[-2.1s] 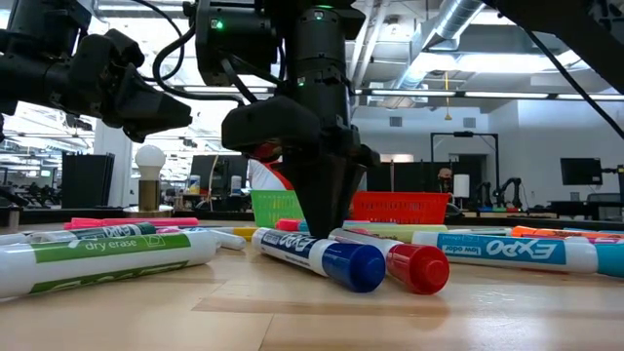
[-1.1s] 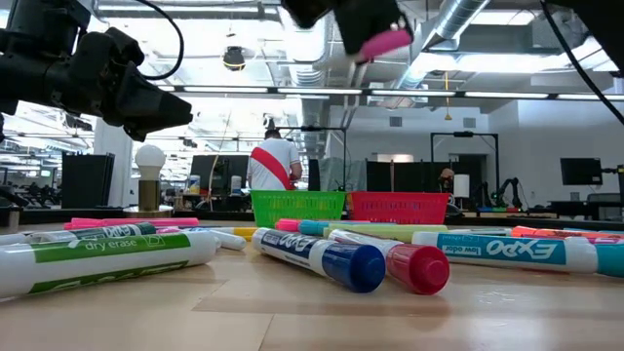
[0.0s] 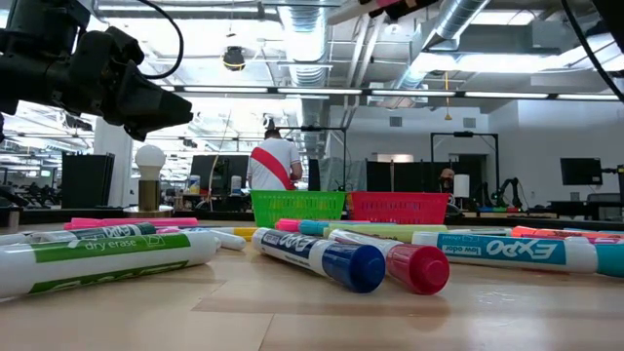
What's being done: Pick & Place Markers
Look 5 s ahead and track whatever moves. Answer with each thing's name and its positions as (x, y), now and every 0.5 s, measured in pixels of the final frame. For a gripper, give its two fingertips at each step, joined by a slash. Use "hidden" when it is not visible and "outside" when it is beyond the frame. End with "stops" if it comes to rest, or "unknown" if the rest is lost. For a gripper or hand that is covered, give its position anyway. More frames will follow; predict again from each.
white marker with pink cap: (368, 4) (365, 28) (350, 72) (346, 109) (359, 123) (375, 130) (381, 133) (379, 132) (381, 148) (385, 168) (383, 188)
robot's right gripper: (374, 7)/(379, 15) (351, 47)/(355, 51) (339, 83)/(343, 86) (347, 112)/(351, 114) (362, 126)/(366, 128) (377, 134)/(380, 135) (382, 136)/(385, 137) (378, 134)/(381, 135) (378, 136)/(380, 137) (389, 174)/(392, 174) (376, 193)/(378, 194)

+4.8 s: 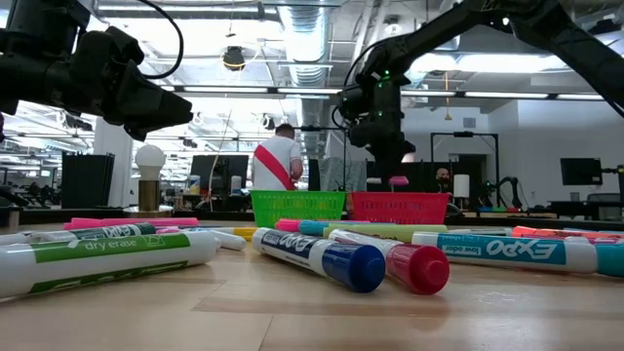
white marker with pink cap: (387, 180) (380, 191) hidden hidden hidden hidden hidden hidden hidden hidden hidden
robot's left gripper: (195, 117)/(192, 107) (195, 117)/(192, 107) (195, 117)/(192, 107) (195, 117)/(192, 107) (195, 117)/(192, 107) (195, 117)/(192, 107) (196, 113)/(192, 103) (207, 65)/(201, 53) (274, 46)/(273, 33) (324, 5)/outside outside
robot's right gripper: (382, 186)/(384, 186) (383, 206)/(385, 206) (380, 211)/(383, 212) (379, 209)/(382, 209) (359, 140)/(362, 142) (392, 91)/(394, 94) (416, 65)/(417, 69) (462, 81)/(463, 86) (519, 78)/(518, 83) (543, 80)/(541, 87) (542, 40)/(537, 51)

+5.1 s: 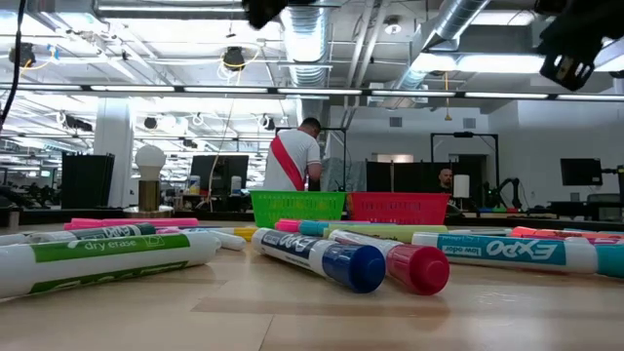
robot's left gripper: (313, 3)/outside (275, 61)/(277, 24) (284, 15)/outside outside (296, 27)/outside (228, 148)/(228, 128) (239, 157)/(239, 145) (239, 196)/(238, 190) (235, 244)/(234, 245) (239, 246)/(239, 247) (243, 245)/(243, 246)
robot's right gripper: (540, 46)/(535, 56) (515, 62)/(509, 73) (511, 75)/(505, 83) (493, 96)/(491, 103) stops

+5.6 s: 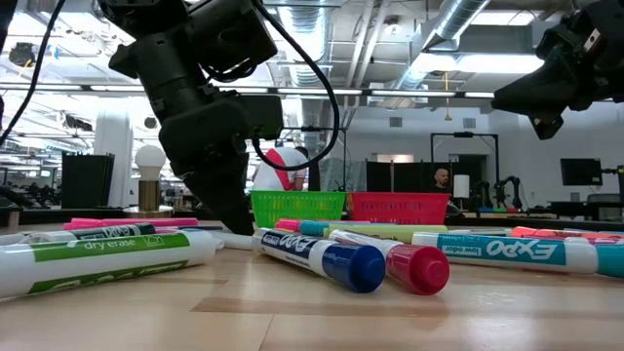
white marker with yellow cap: (235, 234) (267, 173) (288, 95) (303, 70) (318, 55) (332, 25) (335, 13) stops
robot's left gripper: (249, 243)/(250, 243) (274, 181)/(276, 179) (292, 93)/(294, 87) (303, 75)/(305, 68) (324, 59)/(327, 52) (336, 27)/(338, 19) (339, 15)/(341, 6) (338, 19)/(340, 11) (338, 17)/(340, 9) stops
robot's right gripper: (494, 99)/(491, 105) (494, 100)/(491, 106) (494, 100)/(492, 107) (494, 100)/(492, 107) (493, 96)/(491, 103) (488, 30)/(485, 40) (474, 19)/(471, 29) (419, 10)/(416, 21) (344, 9)/(342, 25) outside/(331, 34) outside/(323, 28)

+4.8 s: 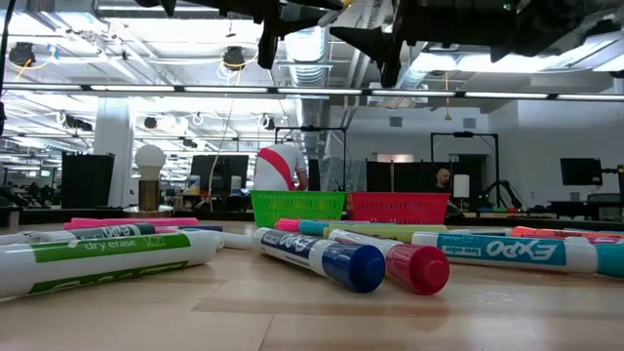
white marker with yellow cap: (335, 13) (335, 13) (335, 13) (335, 12) (334, 11) (333, 11) (335, 17) (345, 27) (364, 41) (383, 55) (391, 86)
robot's left gripper: (339, 14)/(341, 6) (339, 13)/(341, 5) (339, 13)/(341, 5) (339, 12)/(341, 4) (339, 11)/(341, 3) (338, 15)/outside (330, 12)/outside (286, 22)/(291, 4) (267, 72)/(273, 59) (250, 119)/(256, 108) (254, 116)/(260, 105)
robot's right gripper: outside/(329, 28) (322, 3)/(322, 37) (323, 10)/(323, 29) (322, 15)/(323, 27) (322, 19)/(322, 24) (322, 18)/(322, 23) (323, 25)/(323, 30) (325, 52)/(326, 56) (357, 73)/(358, 76) (394, 71)/(395, 74) (387, 98)/(388, 99)

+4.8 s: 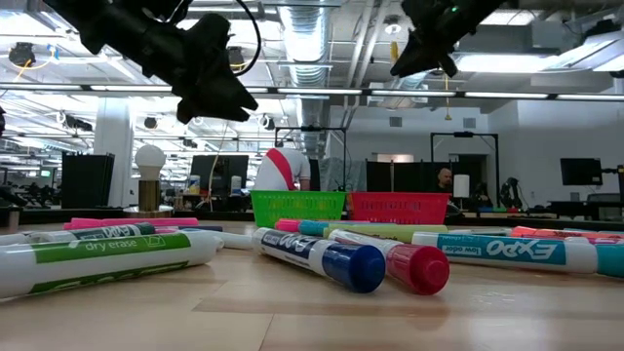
white marker with yellow cap: (395, 63) (387, 120) (381, 168) (376, 186) (377, 191) (378, 195) (378, 198) hidden hidden hidden hidden
robot's left gripper: (251, 118)/(257, 107) (256, 114)/(263, 103) (257, 112)/(264, 101) (258, 110)/(265, 99) (258, 109)/(265, 98) (259, 107)/(266, 96) (261, 105)/(267, 94) stops
robot's right gripper: (390, 78)/(391, 80) (386, 138)/(387, 139) (387, 188)/(389, 188) (383, 201)/(384, 201) (390, 206)/(390, 205) (387, 206)/(387, 205) (397, 218)/(397, 217) (395, 217)/(395, 216) (395, 217)/(395, 216) (392, 210)/(392, 209) (385, 180)/(385, 180)

